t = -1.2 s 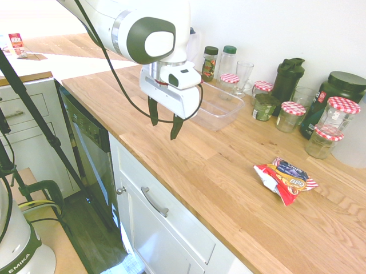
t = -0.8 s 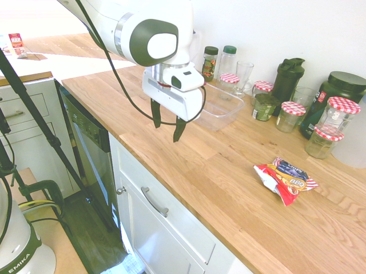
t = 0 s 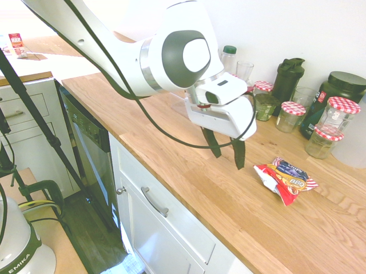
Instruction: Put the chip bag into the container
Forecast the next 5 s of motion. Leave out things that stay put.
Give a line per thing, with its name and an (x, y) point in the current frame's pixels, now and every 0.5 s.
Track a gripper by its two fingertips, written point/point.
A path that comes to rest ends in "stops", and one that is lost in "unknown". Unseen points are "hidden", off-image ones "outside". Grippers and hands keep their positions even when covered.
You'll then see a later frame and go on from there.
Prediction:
BBQ chip bag: (285, 180) (285, 180) (285, 180) (288, 181) (290, 184) (283, 171) (259, 130) (230, 90) (224, 93) (227, 99) (228, 100)
white gripper with black fingers: (218, 157)/(240, 169) (246, 165)/(271, 176) (251, 170)/(274, 181) (255, 174)/(271, 182) (261, 178)/(269, 183) (261, 166)/(265, 169) (248, 122)/(252, 125) (227, 78)/(230, 80) (222, 82)/(224, 84) (223, 91)/(227, 93) (224, 94)/(230, 94)

